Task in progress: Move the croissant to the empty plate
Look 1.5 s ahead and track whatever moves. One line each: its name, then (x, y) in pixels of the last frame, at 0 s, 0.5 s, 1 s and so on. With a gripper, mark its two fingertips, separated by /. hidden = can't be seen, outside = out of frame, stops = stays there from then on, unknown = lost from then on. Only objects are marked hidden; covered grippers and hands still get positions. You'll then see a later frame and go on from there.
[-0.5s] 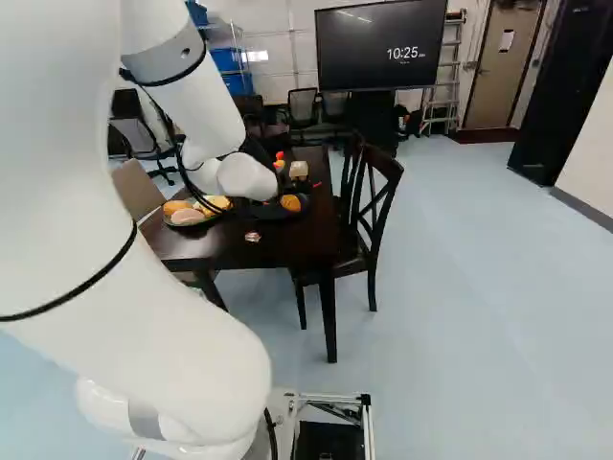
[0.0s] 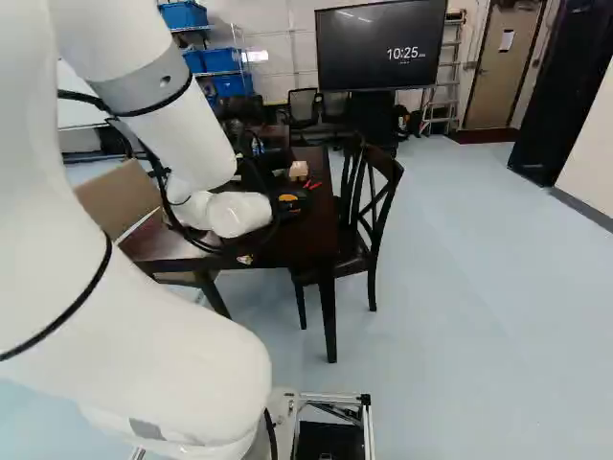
black robot gripper: (278, 204)/(305, 198) (273, 210)/(301, 210) (267, 214)/(298, 216) (265, 216)/(296, 218)

